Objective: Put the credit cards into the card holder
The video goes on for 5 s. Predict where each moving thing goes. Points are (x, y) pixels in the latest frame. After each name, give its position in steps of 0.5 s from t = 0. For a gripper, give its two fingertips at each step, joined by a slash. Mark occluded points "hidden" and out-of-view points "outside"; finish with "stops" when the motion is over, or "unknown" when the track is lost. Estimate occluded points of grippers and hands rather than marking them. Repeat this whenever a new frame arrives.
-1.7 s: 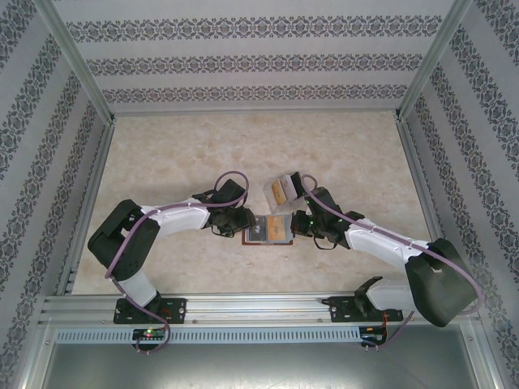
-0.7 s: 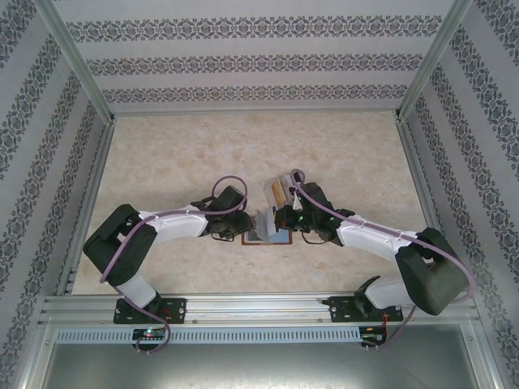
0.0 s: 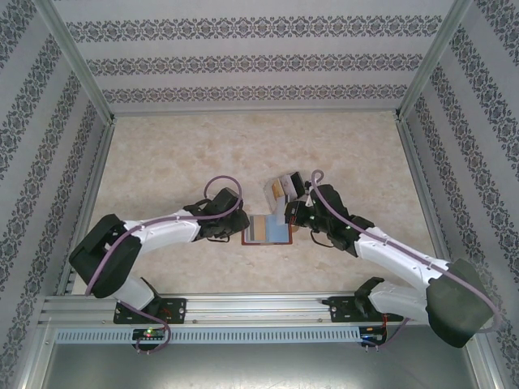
robot's left gripper: (233, 227)/(244, 223) (237, 231)/(248, 226) (237, 231)/(248, 227) (239, 231)/(247, 227) (240, 230)/(246, 228) (243, 230)/(249, 228) (243, 230)/(249, 228) (243, 230)/(249, 228) (242, 230)/(252, 226) (240, 230)/(252, 225) (238, 224)/(249, 218)
robot's right gripper: (286, 209)/(286, 209) (276, 225)/(276, 225) (272, 224)/(272, 224) (271, 225)/(271, 225) (268, 225)/(268, 225) (274, 227)/(274, 227) (266, 226)/(266, 226) (266, 226)/(272, 228) (263, 226)/(265, 226) (264, 225)/(268, 226) (265, 218)/(270, 219)

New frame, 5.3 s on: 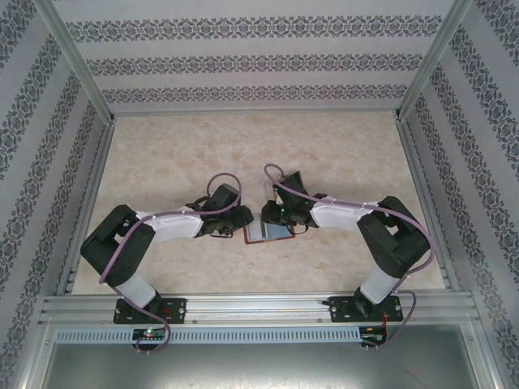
robot's left gripper: (239, 224)/(249, 219) (242, 224)/(251, 219) (242, 223)/(251, 218) (243, 220)/(253, 216) (244, 221)/(253, 217) (245, 217)/(256, 212) (259, 198)/(271, 193) (259, 198)/(271, 191) (263, 199)/(273, 192) stops
robot's right gripper: (264, 217)/(268, 217) (261, 218)/(263, 219) (267, 210)/(271, 211) (274, 217)/(277, 217) (288, 223)/(292, 223) (289, 190)/(296, 190) (288, 182)/(296, 181) (285, 185)/(294, 183) (288, 183)/(297, 180) (289, 183)/(296, 180) (291, 180)/(294, 178)

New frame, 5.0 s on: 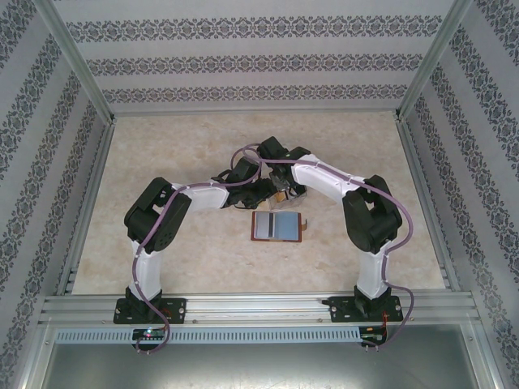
pale pink patterned credit card: (288, 186) (290, 186) (302, 182) (294, 180) (288, 182) (275, 201) (267, 222) (271, 224) (274, 225) (279, 226) (283, 225)
robot's left gripper: (264, 199)/(274, 192) (264, 200)/(274, 192) (264, 188)/(275, 179) (278, 184)/(285, 175) (284, 177)/(284, 177) (268, 198)/(268, 198) (263, 217)/(263, 217) (267, 221)/(267, 221) (269, 222)/(269, 222) (272, 221)/(272, 221) (277, 221)/(278, 221)
robot's right gripper: (291, 180)/(294, 178) (293, 176)/(293, 176) (307, 179)/(307, 179) (298, 180)/(299, 180) (298, 178)/(298, 178) (292, 201)/(296, 204) (295, 222)/(297, 223) (296, 223)/(297, 223) (300, 223)/(304, 224) (309, 224)/(312, 225) (309, 223)/(312, 224)

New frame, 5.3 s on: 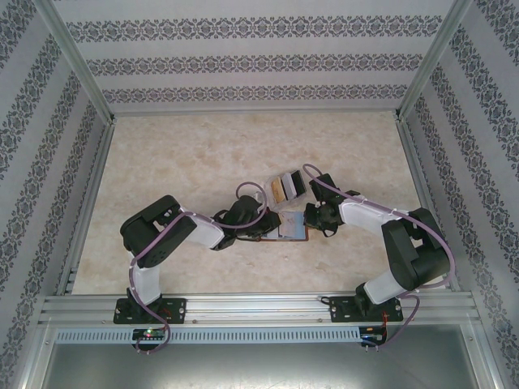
robot's left gripper: (281, 222)/(281, 221) (284, 223)/(287, 221) (286, 224)/(293, 223) (287, 225)/(298, 224) (281, 220)/(299, 219) (251, 221)/(269, 217) (248, 224)/(264, 217) (253, 222)/(262, 218) (262, 215)/(270, 211) (283, 220)/(292, 217) (285, 221)/(295, 217)

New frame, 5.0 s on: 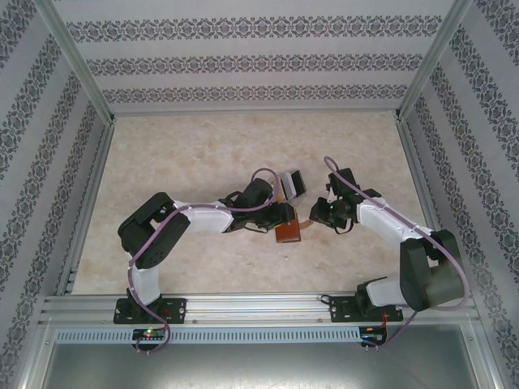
robot's left gripper: (285, 221)/(295, 217) (286, 220)/(296, 216) (288, 222)/(294, 220) (285, 222)/(293, 220) (272, 225)/(281, 223) stops
robot's right gripper: (313, 218)/(318, 220) (313, 221)/(313, 221) (305, 220)/(305, 220) (297, 223)/(297, 223) (297, 223)/(297, 223) (297, 222)/(297, 222) (292, 224)/(292, 224) stops

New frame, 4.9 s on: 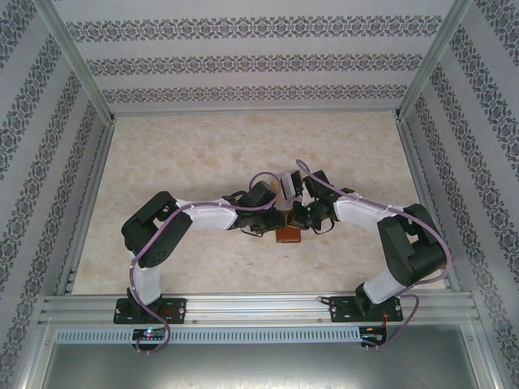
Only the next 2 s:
brown leather card holder: (288, 227) (288, 236) stops
robot's left gripper: (276, 227)/(283, 226) (270, 233)/(277, 231) (251, 224)/(262, 222) (199, 193)/(228, 187) (137, 195)/(166, 189)
robot's right gripper: (289, 225)/(289, 225) (285, 233)/(285, 233) (311, 205)/(327, 210) (348, 190)/(376, 195) (340, 179)/(367, 180)

